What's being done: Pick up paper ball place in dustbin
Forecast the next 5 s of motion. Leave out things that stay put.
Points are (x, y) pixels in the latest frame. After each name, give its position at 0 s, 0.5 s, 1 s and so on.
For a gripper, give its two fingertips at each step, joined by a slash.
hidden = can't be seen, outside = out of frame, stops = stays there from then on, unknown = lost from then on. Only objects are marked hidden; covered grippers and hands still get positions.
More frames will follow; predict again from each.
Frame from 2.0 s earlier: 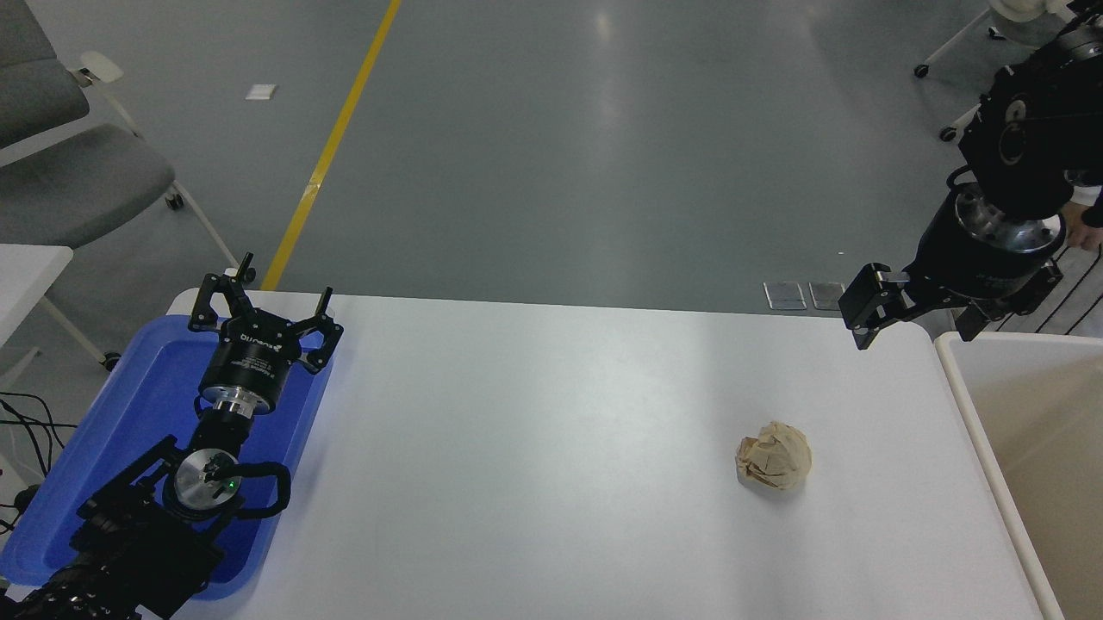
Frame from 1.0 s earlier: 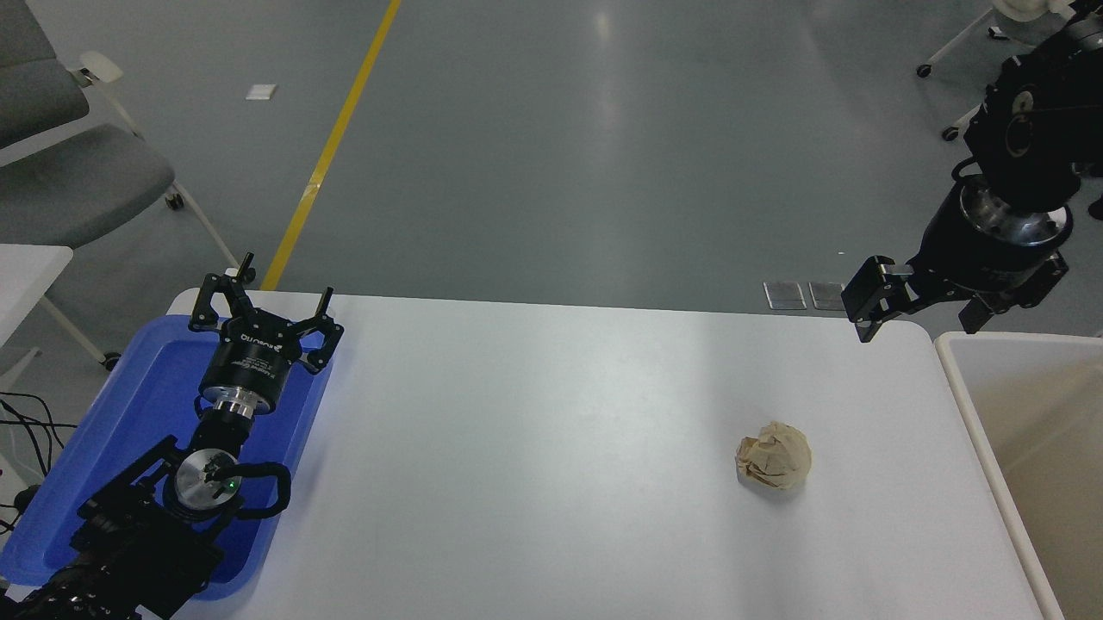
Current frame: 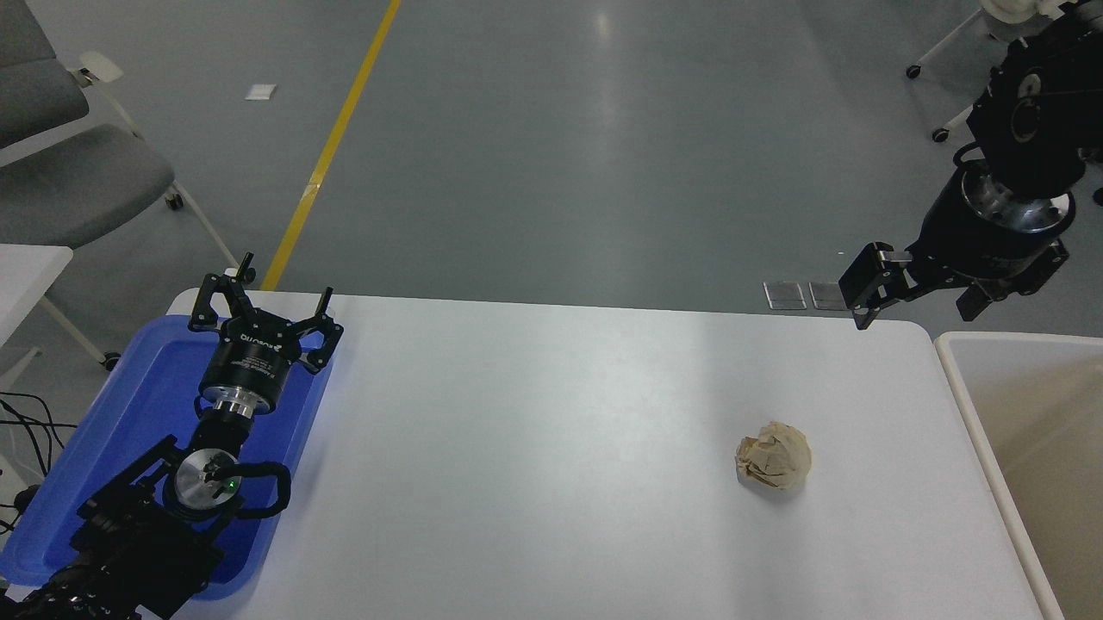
robot's right gripper: (868, 319)/(967, 311) (855, 313)/(952, 310) (855, 313)/(950, 314) (839, 369)/(922, 373) (804, 382)/(880, 387) (777, 402)/(846, 404) (751, 431)/(816, 431) (748, 438)/(810, 439) (748, 444)/(809, 446) (753, 451)/(801, 453) (779, 462)/(779, 462)

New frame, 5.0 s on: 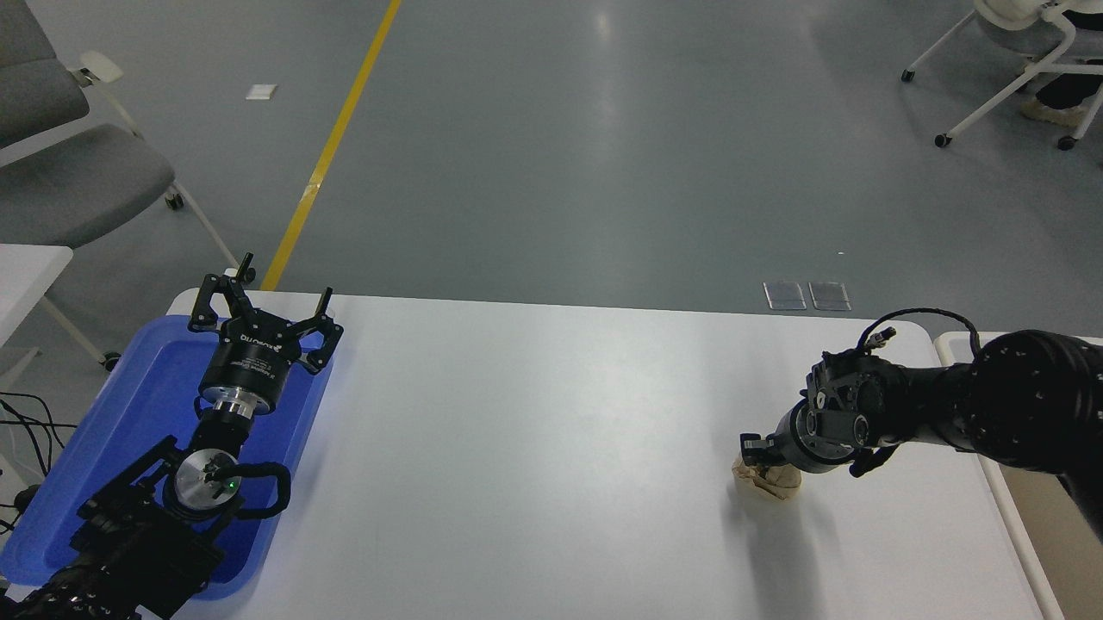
crumpled brown paper ball: (769, 472) (782, 458) (811, 392) (858, 282) (891, 230) (954, 246) (1075, 305) hidden hidden hidden hidden
robot's right gripper: (779, 462)/(779, 462) (792, 450)/(792, 450) (823, 382)/(823, 382) (877, 255)/(877, 255) (901, 211)/(901, 211) (966, 233)/(966, 233) outside outside outside outside outside

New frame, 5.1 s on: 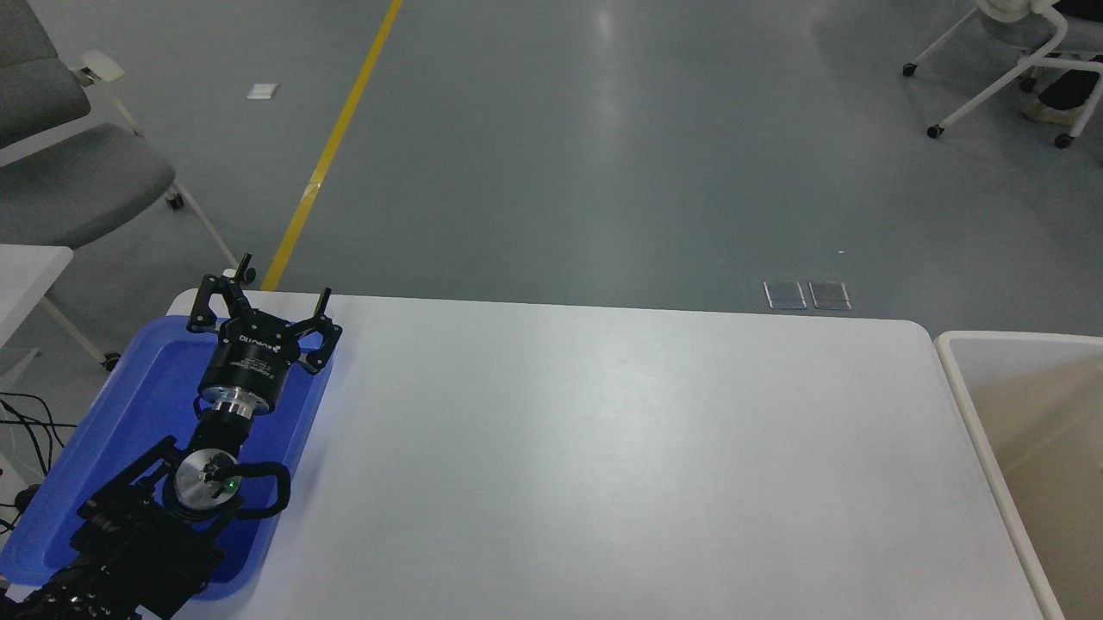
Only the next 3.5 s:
robot's right gripper: outside outside outside outside outside outside (1026, 268)/(973, 324) (923, 228)/(867, 278)

